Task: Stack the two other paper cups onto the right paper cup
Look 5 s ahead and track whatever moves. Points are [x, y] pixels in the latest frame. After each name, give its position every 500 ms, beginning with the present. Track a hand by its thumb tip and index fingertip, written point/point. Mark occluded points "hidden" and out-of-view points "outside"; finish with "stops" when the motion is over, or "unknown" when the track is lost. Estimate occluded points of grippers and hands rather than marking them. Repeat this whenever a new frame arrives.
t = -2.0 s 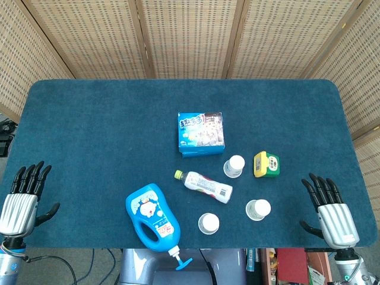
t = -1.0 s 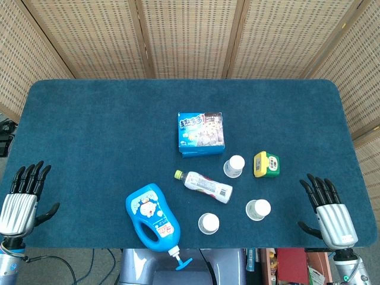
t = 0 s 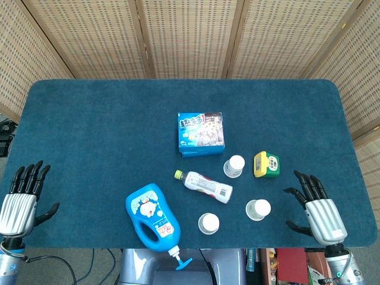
white paper cup: [209, 224] [209, 224] [209, 224] [209, 224] [209, 224] [209, 224] [209, 224] [209, 224] [210, 223] [216, 217] [231, 203]
right robot hand: [286, 221]/[284, 190] [264, 234]/[258, 203] [241, 235]/[233, 203] [227, 235]/[219, 207] [216, 235]/[208, 209] [213, 235]/[205, 211] [213, 235]/[205, 211] [213, 235]/[206, 213] [212, 234]/[207, 215] [217, 228]/[213, 209] [230, 214]/[227, 194]

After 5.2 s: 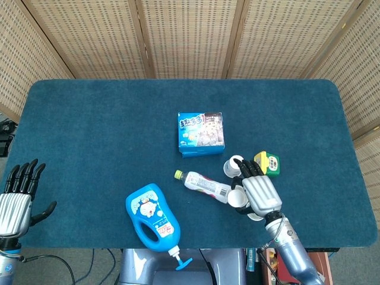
white paper cup: [237, 197] [248, 195] [257, 194] [263, 198] [263, 202] [264, 204] [263, 206] [259, 208] stops
right robot hand: [236, 209]/[232, 189] [245, 207]/[243, 186] [255, 205]/[253, 185] [260, 208]/[260, 188] [261, 212]/[262, 191] [261, 213]/[263, 194] [263, 211]/[263, 186] [262, 204]/[261, 170] [250, 186]/[246, 156] [237, 178]/[234, 151] [236, 175]/[234, 150]

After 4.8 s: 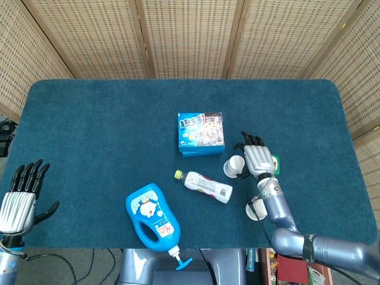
white paper cup: [234, 166] [234, 166] [234, 168] [233, 170] [237, 161] [260, 168] [267, 185] [269, 195] [268, 202] [265, 205] [262, 207]
right robot hand: [236, 175]/[234, 148] [236, 176]/[234, 152] [236, 175]/[235, 157] [235, 177]/[233, 160] [238, 169]/[237, 150] [261, 177]/[261, 156] [268, 194]/[270, 173] [271, 205]/[273, 184] [270, 210]/[271, 190] [268, 214]/[268, 191] [267, 213]/[267, 183]

